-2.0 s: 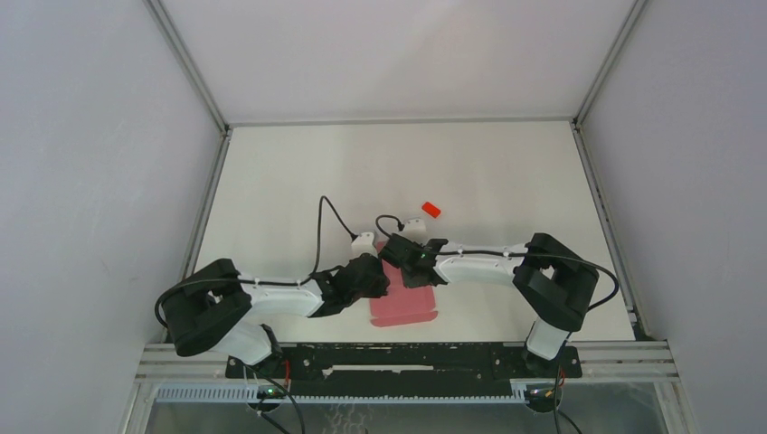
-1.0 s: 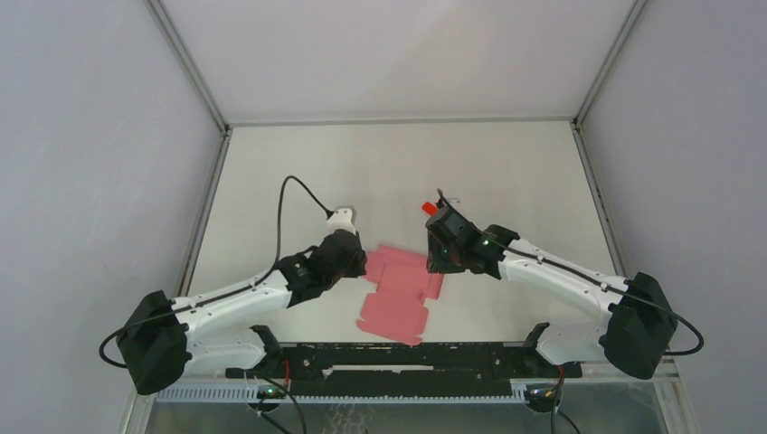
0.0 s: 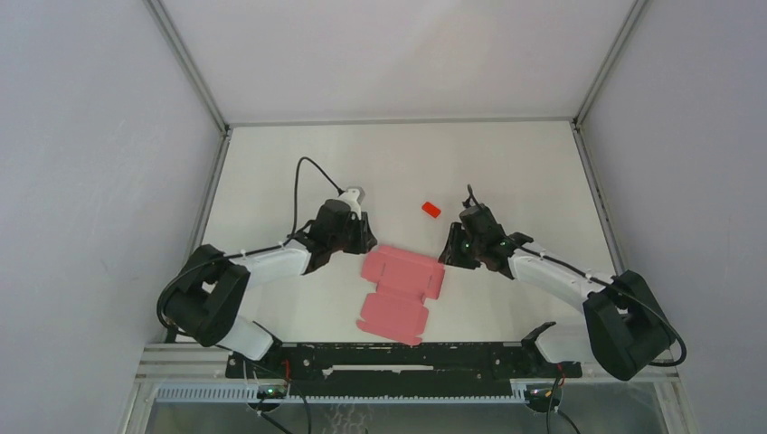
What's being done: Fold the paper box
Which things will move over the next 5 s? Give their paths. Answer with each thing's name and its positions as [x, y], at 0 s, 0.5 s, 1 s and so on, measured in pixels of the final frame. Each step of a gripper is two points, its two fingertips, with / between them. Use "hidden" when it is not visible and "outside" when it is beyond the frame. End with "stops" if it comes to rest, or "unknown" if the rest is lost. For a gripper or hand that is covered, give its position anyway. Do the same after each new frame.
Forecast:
robot's left gripper: [369, 240]/[376, 241] [376, 239]/[382, 240] [378, 240]/[383, 241] [379, 241]/[384, 242] [378, 248]/[383, 249] [378, 249]/[382, 249] [375, 251]/[380, 251] [371, 245]/[376, 245] [368, 244]/[372, 245] [362, 248]/[362, 248] [364, 253]/[364, 253]
robot's right gripper: [441, 259]/[449, 261] [440, 258]/[448, 259] [439, 260]/[446, 261] [437, 258]/[443, 260] [438, 259]/[440, 259] [438, 256]/[439, 256] [437, 257]/[439, 257] [432, 254]/[434, 254] stops

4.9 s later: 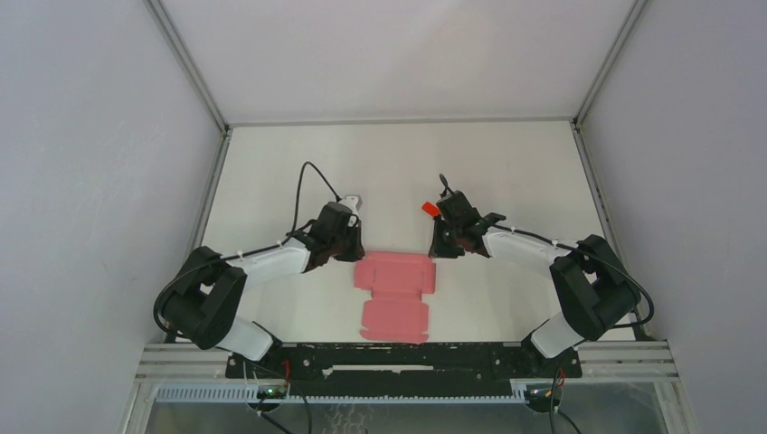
robot's left gripper: [364, 253]/[364, 253] [368, 254]/[368, 254] [378, 246]/[378, 246] [375, 247]/[375, 247] [376, 246]/[376, 246] [389, 253]/[389, 253] [396, 260]/[396, 260] [397, 259]/[397, 259] [397, 259]/[397, 259] [389, 258]/[390, 258] [358, 255]/[365, 255]
robot's right gripper: [431, 254]/[432, 255] [430, 255]/[432, 255] [428, 256]/[430, 257] [427, 250]/[429, 251] [426, 252]/[428, 252] [423, 254]/[425, 254] [418, 253]/[420, 253] stops

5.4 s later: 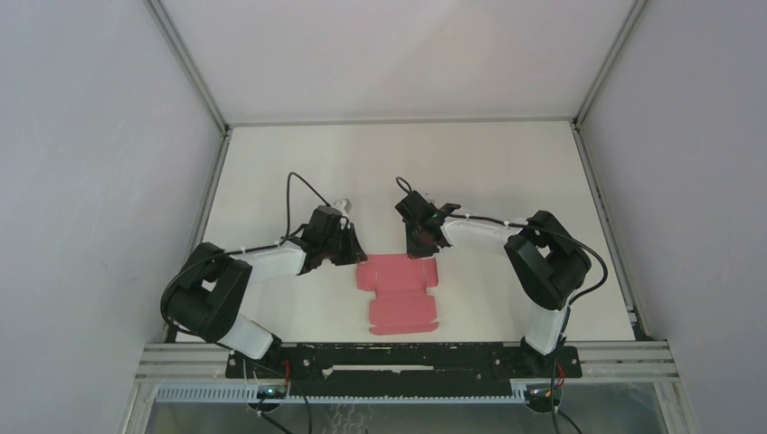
pink flat paper box: [400, 293] [398, 291] [397, 290] [398, 290] [398, 290] [395, 288] [393, 287] [389, 285] stops
robot's left gripper: [364, 257]/[366, 257] [367, 257]/[368, 257] [369, 252]/[371, 252] [376, 253]/[378, 253] [381, 256]/[384, 255] [383, 255]/[385, 254] [384, 254]/[386, 254] [385, 251]/[387, 250] stops

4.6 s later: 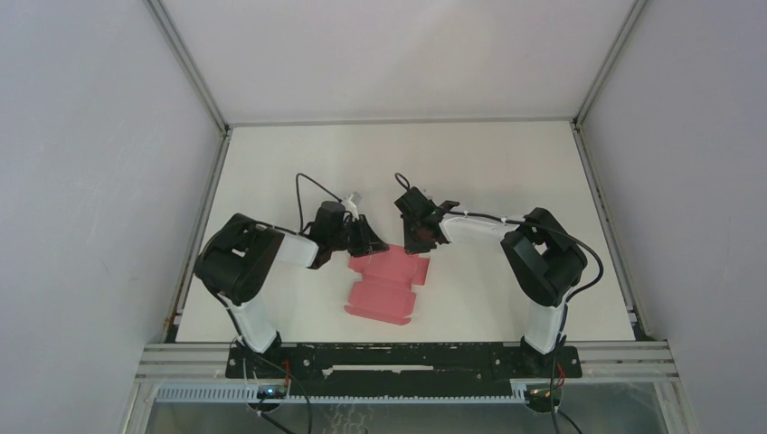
robot's left gripper: [387, 248]/[388, 248] [387, 248]/[388, 248] [373, 247]/[374, 247] [349, 231]/[350, 231] [330, 252]/[340, 249] [327, 250]/[337, 247] [329, 254]/[339, 251] stops
robot's right gripper: [410, 252]/[412, 252] [410, 252]/[412, 252] [412, 253]/[416, 253] [410, 241]/[426, 239] [429, 249]/[446, 247] [430, 233]/[445, 233] [412, 235]/[425, 231] [403, 243]/[414, 240] [398, 248]/[409, 244] [399, 250]/[406, 248] [399, 253]/[403, 251]

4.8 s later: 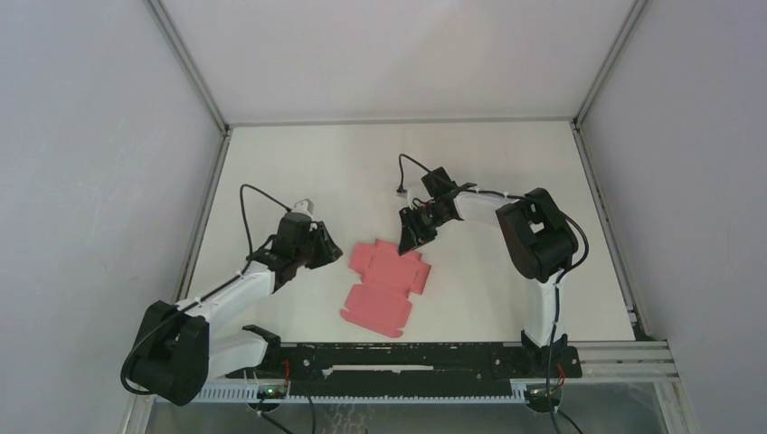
pink flat paper box: [386, 287] [381, 285] [381, 275] [384, 272] [390, 267] [394, 264] stops
robot's left gripper: [331, 255]/[340, 252] [332, 254]/[340, 251] [331, 254]/[340, 251] [331, 244]/[339, 241] [348, 235]/[356, 232] [363, 228]/[369, 226] [366, 220]/[370, 218] [376, 215]/[379, 214] [378, 227]/[381, 226] [382, 236]/[385, 235] [381, 235]/[384, 234]
robot's right gripper: [399, 252]/[403, 251] [401, 254]/[402, 254] [401, 243]/[402, 242] [408, 245]/[408, 244] [418, 237]/[419, 237] stops

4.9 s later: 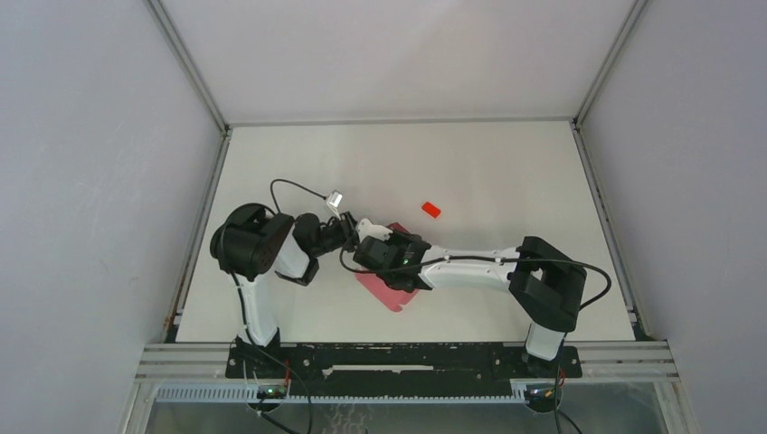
robot's left gripper: [381, 235]/[384, 235] [375, 240]/[378, 240] [371, 241]/[374, 241] [371, 242]/[375, 242] [370, 244]/[373, 243] [352, 244]/[356, 244] [346, 252]/[352, 252] [367, 276]/[368, 276] [372, 286]/[372, 286] [378, 281]/[378, 281] [381, 279]/[381, 279]
robot's right gripper: [417, 237]/[418, 236] [412, 242]/[413, 241] [413, 246]/[413, 244] [411, 253]/[411, 251] [408, 252]/[409, 250] [417, 254]/[422, 246] [434, 242]/[454, 232] [442, 242]/[455, 240] [442, 254]/[449, 254] [439, 251]/[446, 252] [451, 237]/[461, 241]

